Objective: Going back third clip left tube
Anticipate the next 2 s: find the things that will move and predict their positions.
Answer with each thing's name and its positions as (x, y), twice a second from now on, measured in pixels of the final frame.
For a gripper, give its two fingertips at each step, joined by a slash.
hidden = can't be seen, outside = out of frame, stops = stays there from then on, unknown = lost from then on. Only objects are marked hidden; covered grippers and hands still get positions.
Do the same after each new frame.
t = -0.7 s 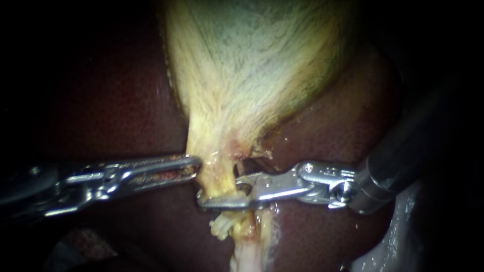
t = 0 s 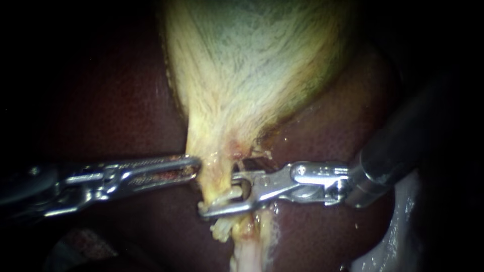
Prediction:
white surgical clip: (221, 201) (221, 196) (221, 196) (224, 192) (234, 189)
left gripper: (200, 161)/(195, 176) (199, 161)/(195, 176) (198, 162)/(194, 177) (202, 158)/(199, 173) (221, 155)/(216, 169)
right gripper: (207, 180)/(201, 214) (226, 169)/(227, 216) (260, 153)/(263, 202) (280, 145)/(283, 194) (282, 146)/(285, 196)

